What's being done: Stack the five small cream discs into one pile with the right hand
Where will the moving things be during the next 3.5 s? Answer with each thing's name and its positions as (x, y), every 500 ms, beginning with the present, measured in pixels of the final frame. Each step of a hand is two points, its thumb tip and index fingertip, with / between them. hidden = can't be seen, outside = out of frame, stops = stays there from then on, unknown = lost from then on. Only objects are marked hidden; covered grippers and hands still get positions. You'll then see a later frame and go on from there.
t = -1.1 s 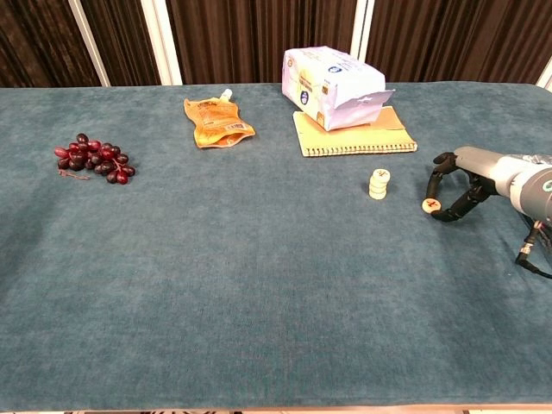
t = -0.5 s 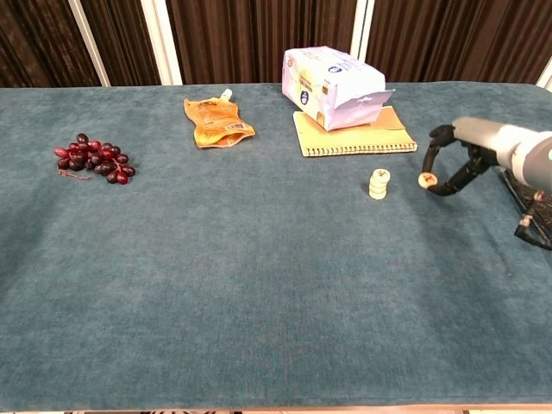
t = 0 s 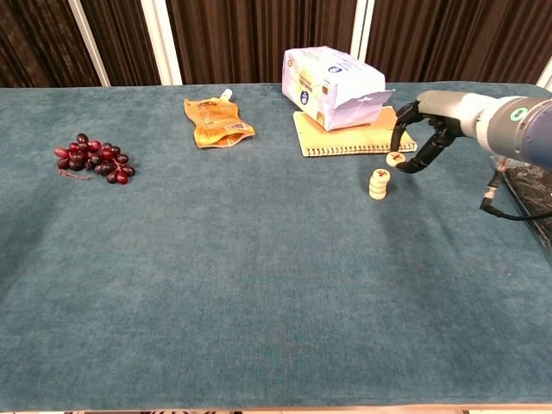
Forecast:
small cream disc with red character: (396, 160) (386, 167) (384, 169) stops
right robot hand: (399, 167)/(393, 151) (389, 173)/(384, 159) (387, 175)/(382, 160) (386, 176)/(381, 161) (388, 176)/(381, 163) (389, 166)/(380, 148) outside outside

